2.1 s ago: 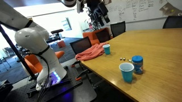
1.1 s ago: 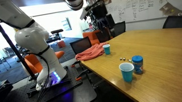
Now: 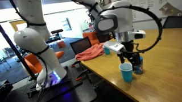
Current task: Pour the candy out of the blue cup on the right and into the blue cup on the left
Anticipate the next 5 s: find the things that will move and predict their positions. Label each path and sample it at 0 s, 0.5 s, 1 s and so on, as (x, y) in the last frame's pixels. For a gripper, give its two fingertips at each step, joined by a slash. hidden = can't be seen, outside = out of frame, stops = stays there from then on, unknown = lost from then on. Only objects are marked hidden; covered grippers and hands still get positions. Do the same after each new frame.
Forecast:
blue plastic cup: (127, 72) (127, 72) (127, 72) (127, 72) (127, 71) (124, 62) (120, 46) (118, 40) (117, 39) (114, 38) (111, 38)
gripper: (135, 70)/(123, 64) (140, 76)/(128, 69) (139, 73)/(128, 67) (136, 74)/(129, 70) (132, 73)/(131, 72) (129, 63)/(129, 63) (124, 44)/(124, 44) (121, 36)/(121, 36) (121, 36)/(121, 36) (116, 35)/(116, 35) (112, 35)/(112, 35)

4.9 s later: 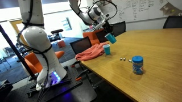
gripper: (113, 35)/(113, 35) (112, 34)/(112, 34) (112, 35)/(112, 35) (111, 35)/(111, 36) (109, 35)/(109, 35) (110, 36)/(110, 37) (110, 38)/(110, 38) (107, 36)/(107, 36) stops

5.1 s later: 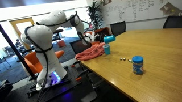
blue plastic cup: (109, 39) (109, 39) (109, 39) (109, 38) (109, 37) (109, 38) (108, 36) (108, 39) (108, 42) (107, 43) (109, 41)
gripper: (108, 36)/(108, 37) (108, 37)/(108, 37) (108, 36)/(108, 36) (108, 35)/(108, 35) (108, 35)/(108, 35) (109, 35)/(109, 35) (108, 32)/(108, 33) (108, 35)/(108, 35) (107, 39)/(107, 39) (105, 41)/(105, 41) (108, 43)/(108, 43)

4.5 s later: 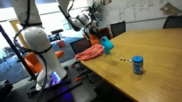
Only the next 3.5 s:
blue plastic cup: (107, 43) (109, 41) (112, 39) (112, 41) (110, 49) (110, 59) (113, 65) (114, 67)
gripper: (105, 41)/(105, 41) (108, 44)/(108, 44) (111, 38)/(111, 38) (111, 40)/(111, 40) (109, 47)/(109, 47) (108, 61)/(108, 61) (111, 66)/(111, 66) (111, 68)/(112, 66)

